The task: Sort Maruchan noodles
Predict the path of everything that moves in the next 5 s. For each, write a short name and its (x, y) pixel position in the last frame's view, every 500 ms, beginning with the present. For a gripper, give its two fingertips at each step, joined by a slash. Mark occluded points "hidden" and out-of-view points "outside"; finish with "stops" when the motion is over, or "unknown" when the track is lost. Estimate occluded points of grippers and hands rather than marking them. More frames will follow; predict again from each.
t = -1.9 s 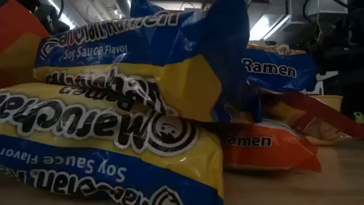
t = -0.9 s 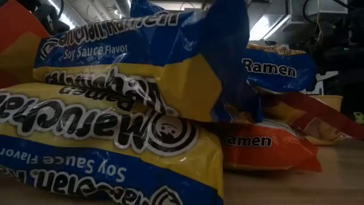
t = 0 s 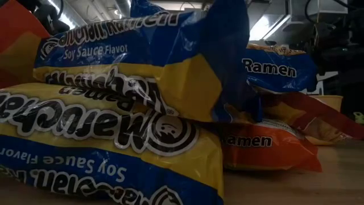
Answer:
left gripper: outside outside outside outside outside outside outside (63, 17)/(100, 26) (51, 31)/(97, 36) (39, 46)/(94, 46) (38, 57)/(87, 57)

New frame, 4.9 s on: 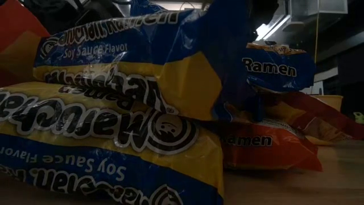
orange ramen packet: (20, 51) (20, 51) (27, 42) (48, 11) hidden hidden hidden hidden hidden hidden hidden
left gripper: (37, 57)/(88, 57) (43, 59)/(80, 59) (46, 49)/(80, 49) (51, 14)/(85, 17) outside outside outside outside outside outside outside

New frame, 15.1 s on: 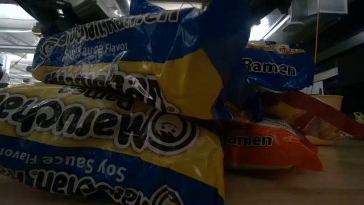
right gripper: outside outside outside outside outside outside outside outside (244, 35)/(294, 43) (243, 38)/(317, 43) (241, 44)/(328, 48)

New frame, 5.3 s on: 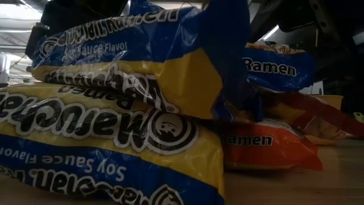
blue and yellow ramen packet: (151, 62) (150, 58) (140, 63) (130, 66) (122, 67) (121, 67) (119, 67) (119, 67) (126, 64) (130, 61) (132, 60)
blue and yellow ramen packet: (102, 145) (102, 145) (89, 144) (79, 144) (74, 145) (73, 145) (73, 145) (73, 145) (74, 146) (76, 146) (77, 146)
blue and yellow ramen packet: (242, 64) (242, 66) (233, 74) (224, 73) (214, 60) (208, 56) (204, 56) (196, 58) (196, 73) (196, 83) (196, 83)
orange ramen packet: (250, 145) (250, 143) (245, 142) (242, 141) stops
left gripper: (30, 56)/(97, 51) (28, 68)/(94, 63) (39, 61)/(96, 59) (45, 57)/(97, 57) outside outside outside outside outside outside outside
right gripper: (239, 50)/(324, 57) (230, 51)/(307, 63) (223, 57)/(275, 69) (215, 54)/(247, 66) (204, 40)/(224, 49) outside outside (236, 26)/(242, 30) (226, 28)/(231, 32) (229, 39)/(234, 44) (249, 61)/(253, 66)

